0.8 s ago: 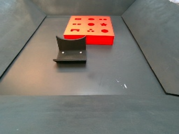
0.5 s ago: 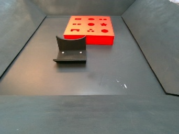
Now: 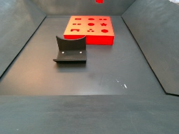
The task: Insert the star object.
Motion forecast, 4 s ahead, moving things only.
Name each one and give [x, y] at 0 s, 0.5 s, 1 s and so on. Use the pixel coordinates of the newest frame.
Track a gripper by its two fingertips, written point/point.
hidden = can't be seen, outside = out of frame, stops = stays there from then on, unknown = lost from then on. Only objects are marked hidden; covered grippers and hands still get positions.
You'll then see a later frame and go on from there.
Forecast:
red star peg: [100, 1] [100, 3] [101, 5] [103, 7] [105, 9] [105, 12] [105, 14] [104, 16] [104, 17]
robot gripper: outside outside outside outside [101, 3]/[110, 4] [101, 6]/[110, 7] [100, 10]/[109, 11] [100, 12]/[109, 13] [100, 15]/[109, 15]

